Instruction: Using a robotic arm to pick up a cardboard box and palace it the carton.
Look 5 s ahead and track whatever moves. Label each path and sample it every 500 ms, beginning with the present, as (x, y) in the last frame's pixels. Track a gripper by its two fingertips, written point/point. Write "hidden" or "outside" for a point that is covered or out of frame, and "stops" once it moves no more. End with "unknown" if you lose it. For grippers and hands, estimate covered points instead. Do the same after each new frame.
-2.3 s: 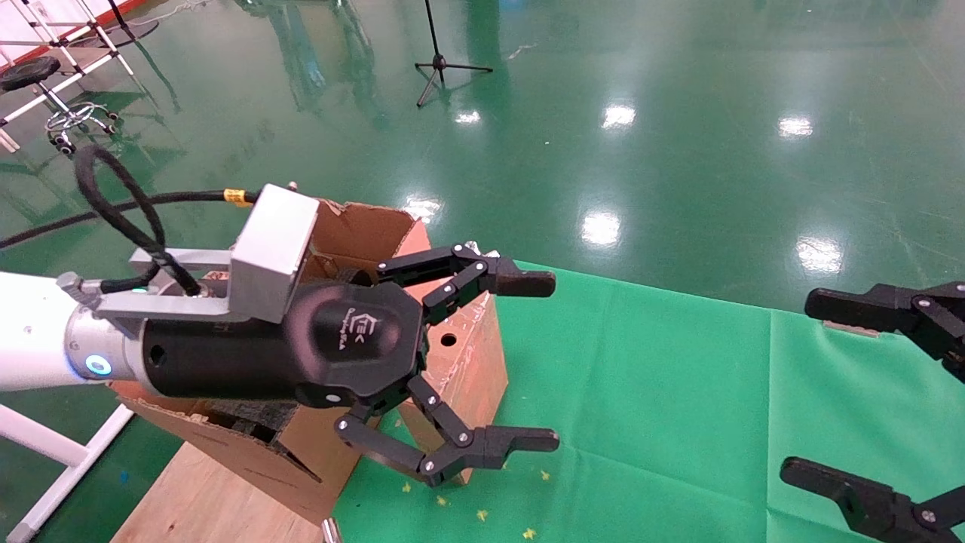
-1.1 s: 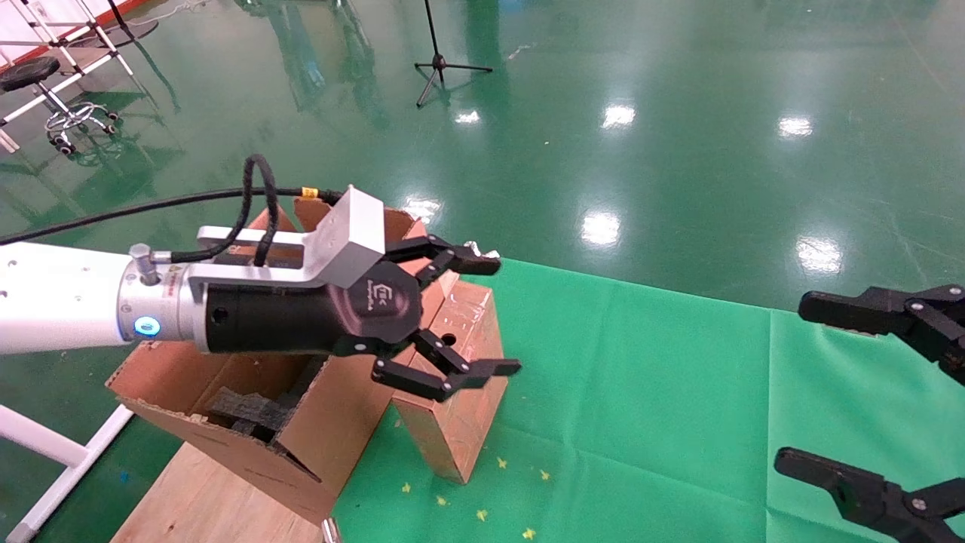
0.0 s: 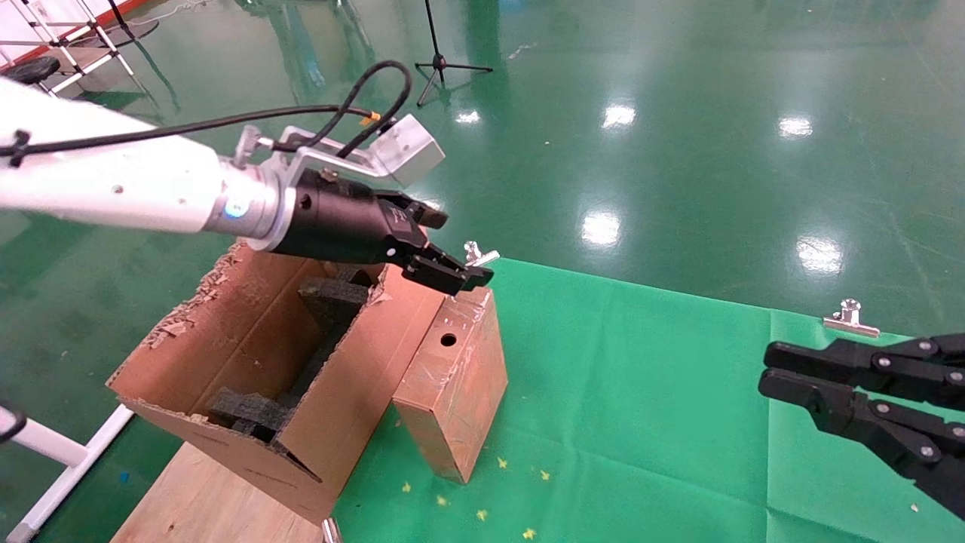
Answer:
small brown cardboard box: (452, 383) (452, 383) (452, 383) (452, 383) (452, 383) (458, 392) (435, 216) (303, 201) (247, 270) (232, 307) (236, 323)
robot's left gripper: (486, 282)/(454, 234) (489, 312)/(446, 276) (493, 352)/(450, 314) (492, 358)/(450, 319) (491, 354)/(455, 322) (481, 341)/(461, 323) (431, 181)/(421, 170) (289, 143)/(279, 133) (252, 230)/(243, 221) (224, 259)/(213, 252) (221, 272)/(210, 266)
robot's right gripper: (928, 452)/(932, 418) (927, 439)/(929, 430) (927, 439)/(929, 430) (928, 441)/(929, 427) (929, 463)/(936, 409) (949, 514)/(962, 380) outside outside stops

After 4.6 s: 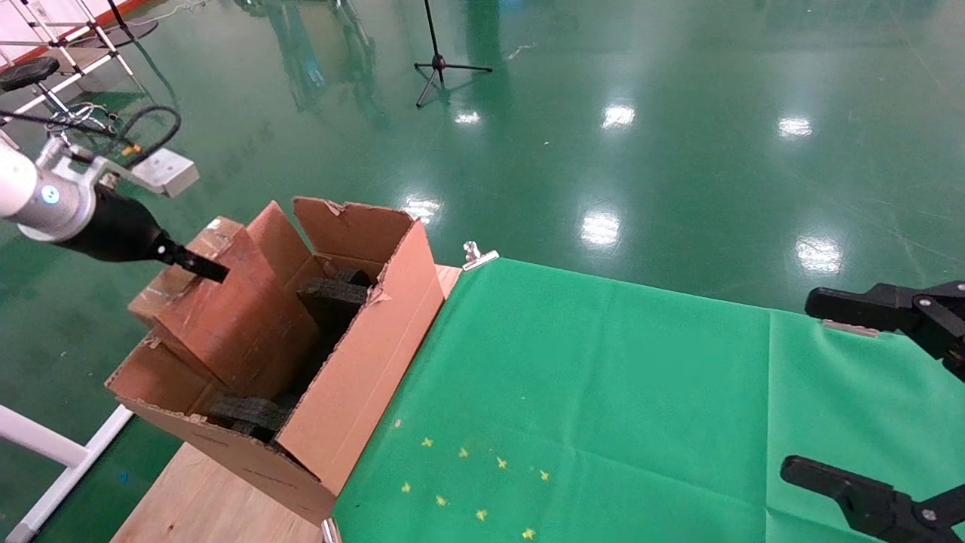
small brown cardboard box: (229, 312) (237, 326) (245, 339) (253, 349) (259, 352) (266, 355) (294, 372) stops
robot's left gripper: (221, 263)/(210, 257) (223, 274)/(213, 268) (237, 303)/(228, 297) (251, 327)/(243, 322) (256, 330)/(247, 325) (259, 331)/(239, 319) (285, 273)/(253, 250) (307, 227)/(274, 189) (356, 243)/(327, 203) (433, 269)/(409, 222) (495, 304)/(476, 241)

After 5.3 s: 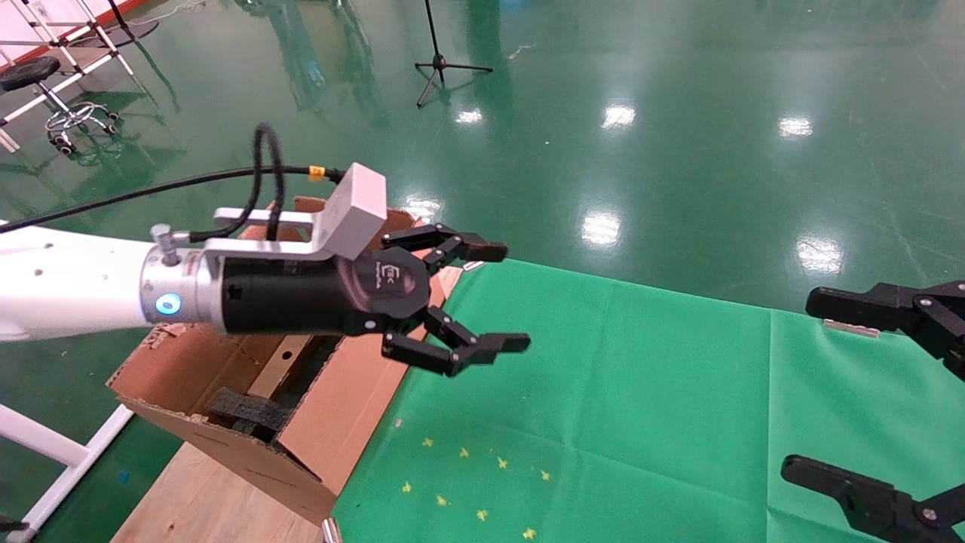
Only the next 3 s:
robot's left gripper: (524, 340)/(511, 257) (539, 436)/(541, 298) (538, 442)/(542, 300) (539, 435)/(541, 297) stops

